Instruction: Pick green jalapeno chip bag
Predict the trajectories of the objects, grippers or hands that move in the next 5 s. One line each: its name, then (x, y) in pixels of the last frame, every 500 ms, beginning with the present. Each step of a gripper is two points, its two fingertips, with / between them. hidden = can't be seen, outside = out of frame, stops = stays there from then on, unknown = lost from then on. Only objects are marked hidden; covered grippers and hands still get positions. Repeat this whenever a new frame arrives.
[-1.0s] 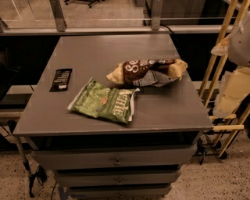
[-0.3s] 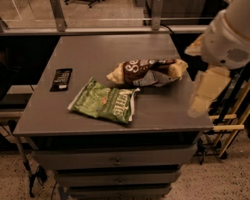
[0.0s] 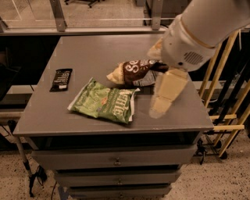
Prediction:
green jalapeno chip bag: (105, 102) (105, 102) (105, 102) (105, 102) (105, 102) (105, 102) (104, 103) (103, 102) (102, 100) (107, 99) (111, 92)
brown chip bag: (148, 73) (148, 73) (148, 73) (148, 73) (148, 73) (148, 73) (146, 74) (146, 75) (146, 74) (149, 73) (154, 70)
robot gripper: (155, 116)/(148, 54) (146, 117)/(139, 56) (131, 120)/(122, 61) (114, 120)/(104, 67) (97, 120)/(85, 73) (102, 116)/(97, 77) (103, 117)/(103, 82) (102, 119)/(104, 89) (100, 114)/(103, 95) (101, 108)/(104, 100) (104, 100)/(107, 94)

